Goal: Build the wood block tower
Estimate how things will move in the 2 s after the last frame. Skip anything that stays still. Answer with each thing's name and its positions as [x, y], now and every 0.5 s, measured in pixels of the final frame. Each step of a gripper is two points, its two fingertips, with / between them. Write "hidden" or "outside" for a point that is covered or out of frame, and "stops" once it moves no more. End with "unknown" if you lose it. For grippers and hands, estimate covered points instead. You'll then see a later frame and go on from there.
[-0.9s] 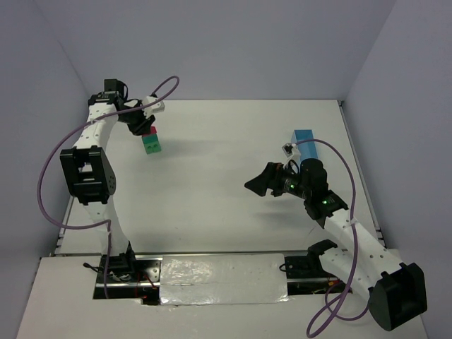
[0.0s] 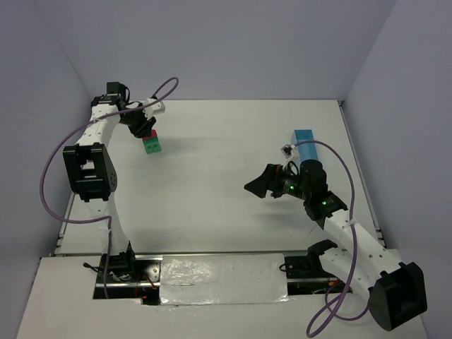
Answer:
robot's left gripper: [148, 129]/[151, 135] [146, 127]/[151, 136] [131, 100]/[146, 116] [84, 150]/[113, 144] [89, 183]/[116, 174]
robot's right gripper: [245, 185]/[259, 183] [245, 186]/[258, 183] [246, 185]/[260, 183] [278, 161]/[300, 163] [299, 172]/[325, 175]

